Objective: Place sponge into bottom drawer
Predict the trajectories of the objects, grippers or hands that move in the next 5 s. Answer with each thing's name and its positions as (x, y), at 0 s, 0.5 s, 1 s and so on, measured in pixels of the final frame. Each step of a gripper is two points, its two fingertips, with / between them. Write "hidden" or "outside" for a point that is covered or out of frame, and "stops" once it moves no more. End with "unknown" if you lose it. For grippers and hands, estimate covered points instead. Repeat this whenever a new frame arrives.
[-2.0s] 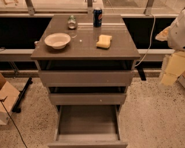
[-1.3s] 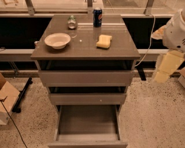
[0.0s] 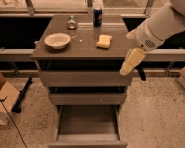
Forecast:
robot gripper with yellow fingers: (123, 73)/(126, 36) (114, 67)/(124, 33) (105, 59)/(119, 29) (100, 53)/(116, 28) (99, 52)/(115, 29) (98, 50)/(114, 30) (99, 49)/(115, 32) (99, 48)/(110, 35) (99, 48)/(107, 37) stops

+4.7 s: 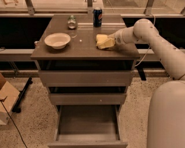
robot gripper with yellow fingers: (99, 47)/(106, 37) (99, 47)/(106, 37) (99, 47)/(107, 36) (99, 47)/(110, 35) (99, 47)/(112, 34) (99, 48)/(115, 32) (98, 48)/(114, 31) (97, 47)/(112, 33) (99, 46)/(108, 35) (100, 45)/(106, 37) (100, 45)/(105, 37)

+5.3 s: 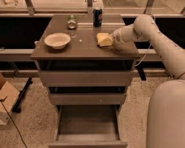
yellow sponge: (103, 39) (102, 39) (102, 40) (103, 41) (101, 44) (97, 51) (92, 63) (93, 75) (95, 80) (96, 81) (95, 83)
robot gripper with yellow fingers: (100, 45)/(105, 37) (99, 45)/(105, 37) (98, 46)/(104, 37) (99, 47)/(105, 39) (98, 51)/(104, 42) (95, 59)/(101, 48) (91, 72)/(96, 58) (93, 84)/(97, 69) (94, 89)/(98, 74) (95, 90)/(100, 76) (94, 92)/(98, 77)

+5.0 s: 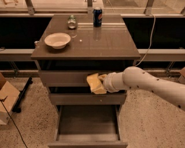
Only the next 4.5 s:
yellow sponge: (95, 83) (92, 91) (89, 103) (89, 109) (87, 113) (88, 117) (89, 121) (91, 124) (94, 126) (96, 128)
robot gripper with yellow fingers: (94, 92)/(98, 77) (91, 100)/(95, 86) (89, 111)/(92, 98) (89, 117)/(92, 104) (87, 121)/(90, 108) (88, 124)/(90, 112) (89, 128)/(92, 117) (91, 131)/(94, 120) (92, 134)/(97, 121) (92, 136)/(99, 119)

